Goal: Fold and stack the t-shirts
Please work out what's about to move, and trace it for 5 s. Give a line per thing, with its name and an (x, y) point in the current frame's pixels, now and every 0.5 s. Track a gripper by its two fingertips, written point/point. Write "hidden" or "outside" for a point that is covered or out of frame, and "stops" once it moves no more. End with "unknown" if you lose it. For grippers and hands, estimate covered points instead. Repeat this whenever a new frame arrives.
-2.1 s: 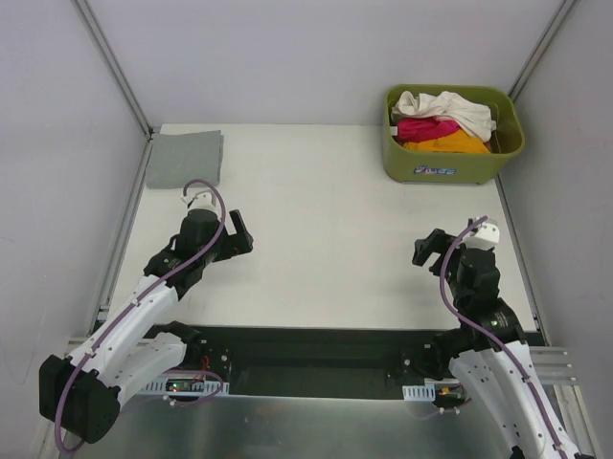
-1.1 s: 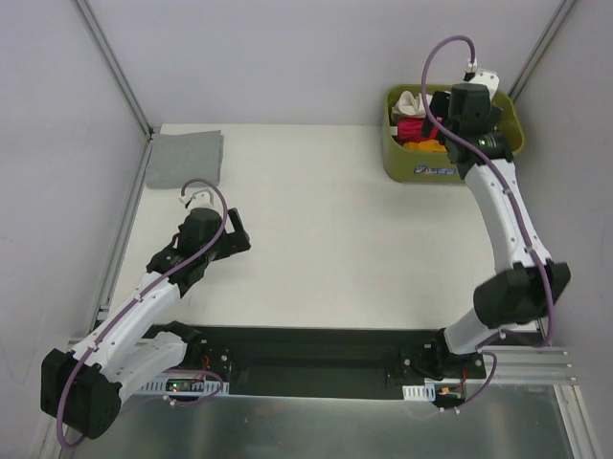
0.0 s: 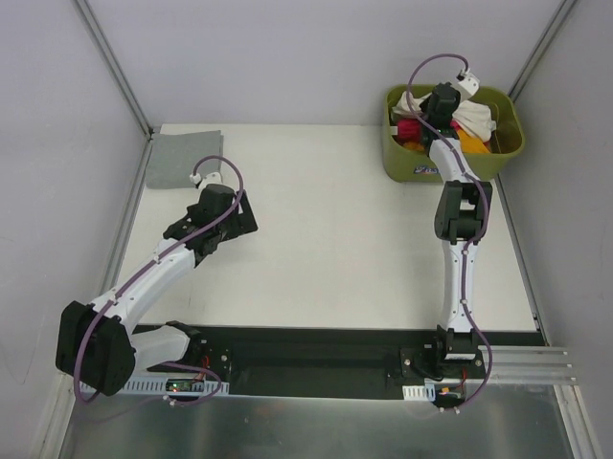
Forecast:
white t-shirt: (446, 111) (418, 94) (332, 112) (311, 172) (320, 217) stops
robot's left gripper: (218, 229)/(251, 220) (218, 226)/(250, 217) (213, 237)/(243, 227) (209, 248)/(239, 235) (219, 258)/(249, 245) (236, 262)/(259, 250) (259, 240)/(260, 239) (255, 244)/(256, 243) (254, 244)/(255, 244) (253, 237)/(254, 237) (221, 190)/(222, 190)
robot's right gripper: (434, 96)/(435, 96) (446, 40)/(446, 40) (356, 3)/(357, 3) (361, 123)/(365, 123) (411, 187)/(443, 199) (372, 219)/(401, 228) (355, 233)/(385, 239) (350, 229)/(379, 233) (350, 232)/(372, 236) (367, 228)/(368, 228) (414, 181)/(414, 181)

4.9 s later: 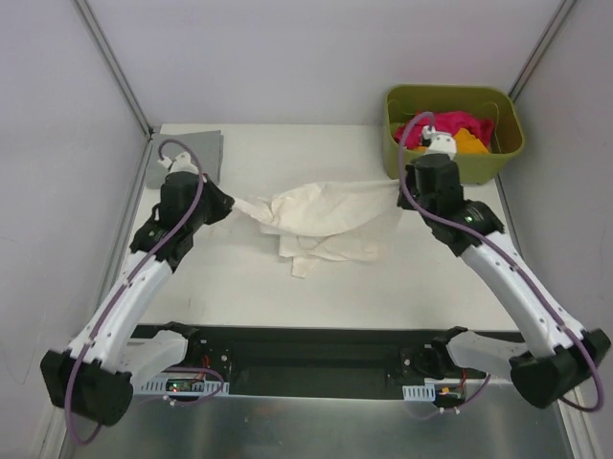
white t-shirt: (324, 220) (307, 218) (315, 236) (324, 252) (335, 265) (337, 267) (337, 264) (327, 250) (325, 246) (325, 246) (327, 240)
robot's left gripper: (229, 198)/(230, 198) (136, 170)/(137, 170) (75, 194)/(76, 195) (191, 83)/(204, 81) (222, 170)/(254, 170) (233, 232)/(264, 224) (238, 230)/(266, 220) (239, 203)/(265, 192) (237, 198)/(264, 188) (234, 215)/(262, 205) (237, 228)/(265, 219)
robot's right gripper: (404, 187)/(404, 187) (494, 159)/(494, 159) (552, 179)/(552, 179) (478, 144)/(478, 144) (426, 192)/(460, 202) (407, 240)/(438, 250) (396, 246)/(426, 255) (392, 228)/(421, 239) (396, 217)/(425, 227) (403, 231)/(432, 242) (411, 225)/(438, 238)

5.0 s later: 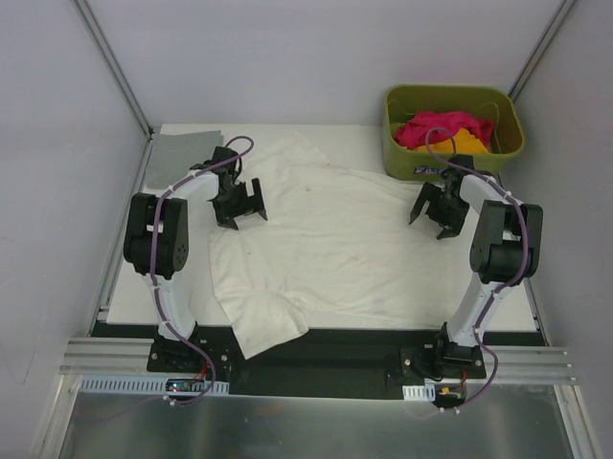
robot's left gripper: (238, 227)/(266, 217) (242, 212)/(269, 202) (234, 248)/(263, 236) (235, 327)/(259, 317) (237, 330)/(253, 324) (253, 325)/(254, 324) (260, 317)/(260, 317) (262, 311)/(263, 311) (263, 308)/(264, 308) (261, 313)/(262, 312) (253, 332)/(253, 332)
robot's right gripper: (412, 223)/(439, 237) (415, 219)/(441, 233) (421, 223)/(449, 238) (422, 234)/(451, 249) (422, 236)/(451, 251) (420, 240)/(448, 255) (424, 266)/(450, 288) (422, 292)/(442, 321) (426, 302)/(438, 320) (433, 311)/(434, 312) (428, 309)/(428, 309)

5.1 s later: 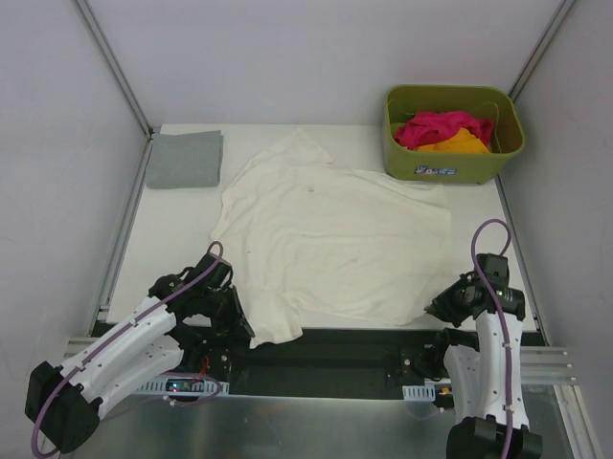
white t-shirt: (325, 240) (326, 240) (327, 230) (327, 216) (329, 212) (329, 211) (327, 214) (323, 231) (317, 252) stops
robot's left gripper: (253, 334)/(253, 334) (254, 325)/(254, 324) (267, 261)/(268, 261) (263, 220)/(263, 219) (260, 199)/(264, 196) (240, 210)/(267, 195) (239, 247)/(266, 231) (228, 279)/(255, 261) (225, 293)/(251, 273) (233, 242)/(264, 233) (248, 226)/(262, 225)
robot's right gripper: (427, 310)/(427, 310) (431, 310)/(431, 310) (439, 279)/(439, 279) (446, 244)/(447, 245) (443, 226)/(445, 227) (427, 216)/(454, 234) (407, 246)/(434, 262) (405, 270)/(433, 287) (408, 274)/(437, 291) stops

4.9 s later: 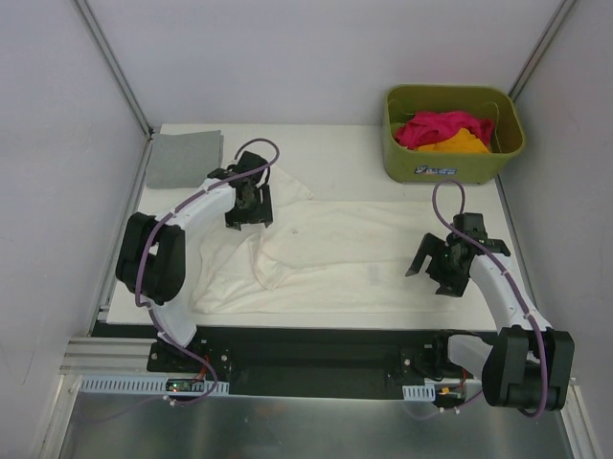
robot's left gripper: (241, 227)/(265, 225) (250, 230)/(251, 230) (243, 228)/(259, 227) (257, 232)/(261, 232) (246, 228)/(247, 228) (242, 217)/(246, 217) (226, 237)/(259, 230) (255, 277)/(278, 270) (272, 270)/(274, 269) (284, 247)/(285, 247) (292, 235)/(301, 235)

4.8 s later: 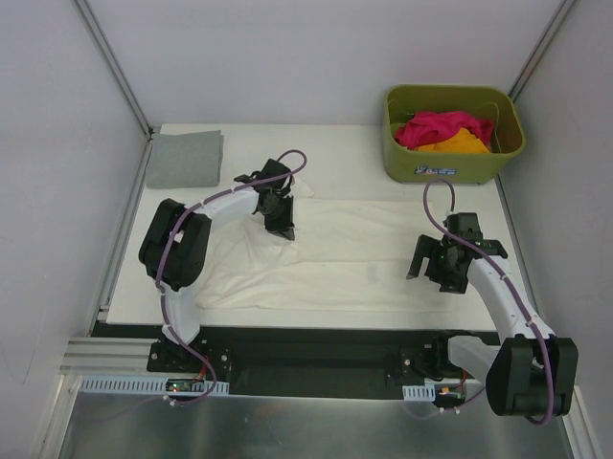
white t-shirt: (317, 251) (317, 251) (317, 251) (316, 257) (314, 264) (313, 267) stops
robot's left gripper: (293, 237)/(294, 237) (282, 227)/(311, 226) (250, 252)/(281, 246) (240, 273)/(268, 262) (230, 283)/(260, 270) (243, 190)/(274, 182) (247, 170)/(273, 169) (254, 176)/(266, 175) (266, 178)/(267, 178) (268, 187)/(269, 187) (273, 199)/(274, 199)
robot's right gripper: (409, 277)/(440, 288) (409, 275)/(440, 287) (391, 276)/(422, 284) (391, 287)/(422, 297) (395, 293)/(426, 304) (410, 245)/(442, 258) (414, 247)/(445, 260) (415, 245)/(446, 258) (420, 221)/(450, 233) (419, 195)/(447, 205) (421, 196)/(441, 202)

